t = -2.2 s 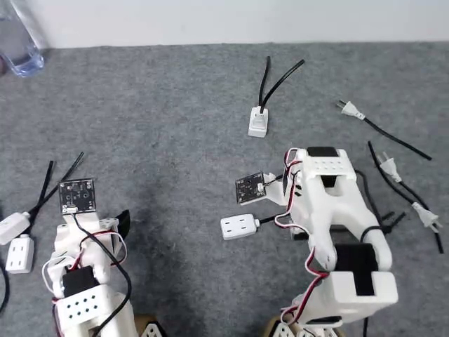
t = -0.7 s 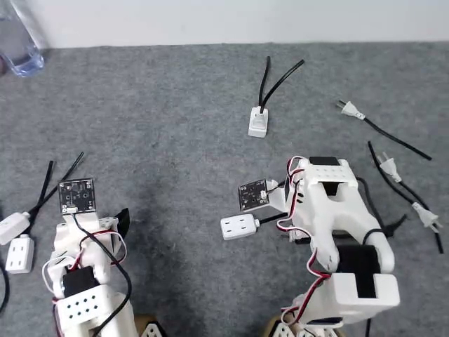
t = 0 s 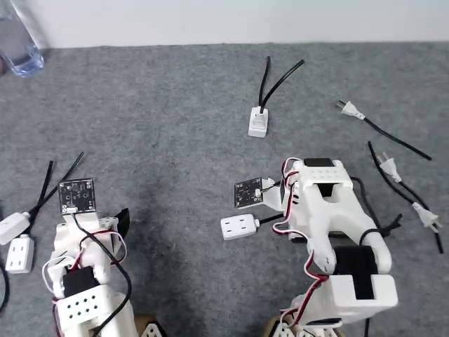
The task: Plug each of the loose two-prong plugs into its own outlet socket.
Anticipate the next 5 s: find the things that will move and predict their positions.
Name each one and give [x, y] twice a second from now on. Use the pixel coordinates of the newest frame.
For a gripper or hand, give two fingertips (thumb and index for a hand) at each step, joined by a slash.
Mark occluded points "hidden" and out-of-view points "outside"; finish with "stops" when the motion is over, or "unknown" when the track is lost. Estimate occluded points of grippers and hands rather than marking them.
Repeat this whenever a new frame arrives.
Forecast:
white two-prong plug with black cord: hidden hidden hidden [299, 233] [295, 220] [293, 202] [287, 201] [275, 209] [271, 213] [278, 214] [287, 214]
left gripper: [127, 209]/[95, 218] [129, 209]/[97, 218] [138, 209]/[106, 217] [150, 169]/[117, 186] [203, 165]/[168, 179] [246, 191]/[209, 197] [255, 200]/[217, 203] [247, 193]/[211, 197] [243, 191]/[210, 193] stops
right gripper: [309, 223]/[311, 238] [308, 223]/[309, 237] [306, 226]/[303, 240] [301, 226]/[297, 240] [297, 213]/[293, 227] [295, 195]/[291, 209] [289, 194]/[285, 208] [277, 202]/[273, 216] [272, 206]/[269, 220] [279, 207]/[277, 221] [288, 207]/[286, 221]

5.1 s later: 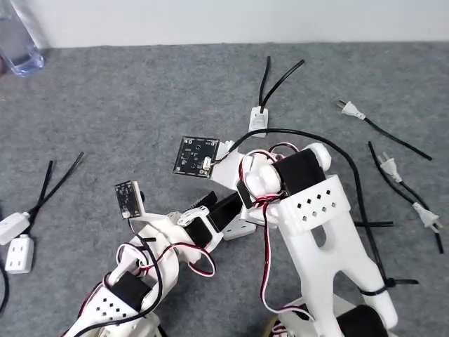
white two-prong plug with black cord: [289, 214] [290, 214] hidden hidden [284, 184] [261, 198] [242, 208] [240, 212] [237, 216] stops
left gripper: [245, 189]/[213, 191] [246, 187]/[213, 188] [249, 202]/[214, 202] [229, 189]/[194, 195] [209, 175]/[173, 188] [170, 175]/[143, 195] [140, 176]/[119, 201] stops
right gripper: [290, 207]/[288, 221] [291, 207]/[290, 221] [298, 211]/[297, 226] [291, 194]/[291, 209] [283, 177]/[285, 191] [257, 192]/[265, 203] [236, 204]/[248, 212] [233, 207]/[246, 216] [231, 212]/[243, 221] stops

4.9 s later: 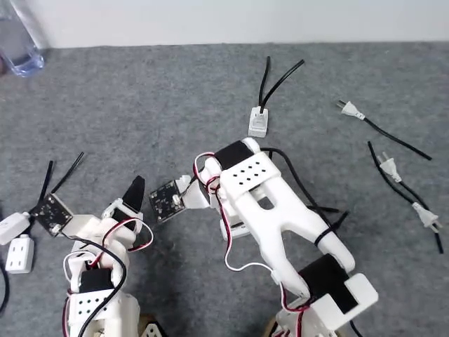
white outlet socket with black cord: [239, 226] [238, 227] [237, 228] [240, 233] [241, 235] [241, 236] [240, 236] [243, 239] hidden hidden hidden
white two-prong plug with black cord: [236, 218] [234, 220] [232, 222] hidden hidden hidden hidden [240, 235] hidden hidden hidden
left gripper: [140, 176]/[119, 201] [140, 176]/[119, 201] [140, 176]/[119, 201] [140, 176]/[119, 201] [127, 178]/[105, 205] [105, 181]/[82, 212] [83, 185]/[58, 218] [74, 186]/[49, 221] stops
right gripper: [230, 213]/[243, 222] [228, 216]/[240, 224] [225, 218]/[238, 227] [226, 220]/[239, 229] [228, 221]/[241, 231] [230, 223]/[242, 232] [231, 224]/[244, 234] [233, 228]/[245, 237] [239, 213]/[251, 221] [247, 185]/[258, 190] [256, 150]/[268, 153]

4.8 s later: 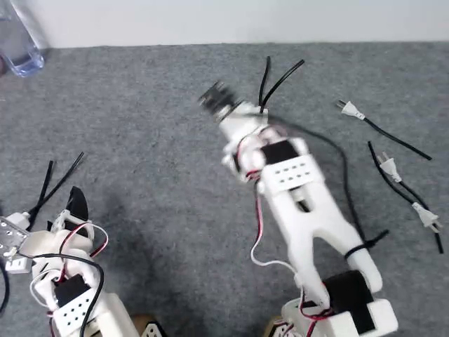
white socket with inserted plug: [259, 121] [259, 121] [258, 109] [255, 100] [250, 93] [247, 91] stops
left gripper: [74, 186]/[49, 221] [74, 186]/[49, 221] [74, 186]/[49, 221] [76, 185]/[51, 220] [76, 185]/[51, 220] [76, 185]/[51, 220] [77, 185]/[52, 220] [77, 185]/[52, 219] [78, 185]/[53, 219] [80, 187]/[54, 221] [82, 204]/[51, 230]
right gripper: [252, 168]/[263, 172] [263, 124]/[276, 126] [257, 114]/[270, 115] [254, 111]/[267, 113] [255, 113]/[269, 114] [256, 111]/[272, 111] [260, 103]/[281, 102] [264, 98]/[286, 96] [255, 140]/[274, 135] [267, 196]/[283, 187] [270, 230]/[286, 221]
human hand: outside outside [270, 336]/[256, 335] [262, 333]/[255, 317] [243, 325]/[238, 306] [242, 330]/[231, 318] outside outside outside outside outside

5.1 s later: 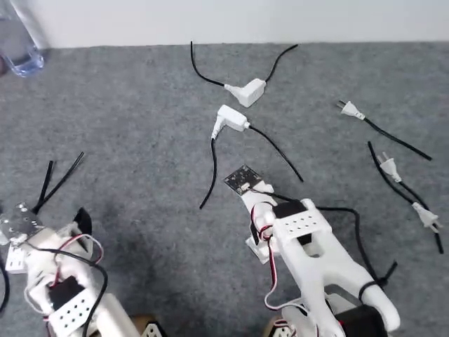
white outlet socket with black cord: [20, 254] [20, 254] [20, 254] [20, 254] [20, 254] [20, 254] [26, 254] [56, 242] [101, 220] [148, 205] [198, 214]
left gripper: [82, 207]/[51, 232] [64, 236]/[29, 246] [52, 257]/[15, 246] [43, 248]/[3, 231] [34, 253]/[3, 219] [38, 255]/[6, 240] [40, 256]/[15, 246] [67, 249]/[49, 233] [109, 233]/[100, 212] [152, 221]/[150, 196] [196, 225]/[194, 204]
right gripper: [271, 237]/[286, 227] [271, 237]/[286, 227] [271, 238]/[286, 228] [271, 239]/[286, 230] [271, 239]/[286, 230] [271, 239]/[286, 230] [271, 239]/[286, 229] [282, 235]/[299, 227] [302, 229]/[319, 224] [318, 224]/[336, 221] [324, 222]/[342, 219]

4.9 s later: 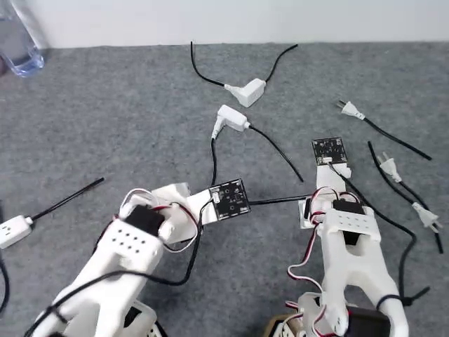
white outlet socket with black cord: [193, 211] [216, 226] [224, 227] stops
left gripper: [192, 222]/[189, 201] [214, 236]/[212, 215] [220, 237]/[218, 216] [220, 239]/[218, 215] [232, 227]/[224, 197] [194, 148]/[162, 132] [133, 129]/[86, 128] [124, 181]/[83, 185] [134, 209]/[96, 209] [137, 213]/[103, 213] [137, 213]/[104, 214]
right gripper: [323, 222]/[341, 219] [330, 221]/[348, 220] [349, 219]/[367, 223] [349, 218]/[367, 223] [349, 218]/[367, 223] [347, 218]/[365, 221] [343, 216]/[362, 219] [342, 216]/[360, 217] [344, 214]/[362, 216] [374, 206]/[393, 209] [411, 206]/[430, 210]

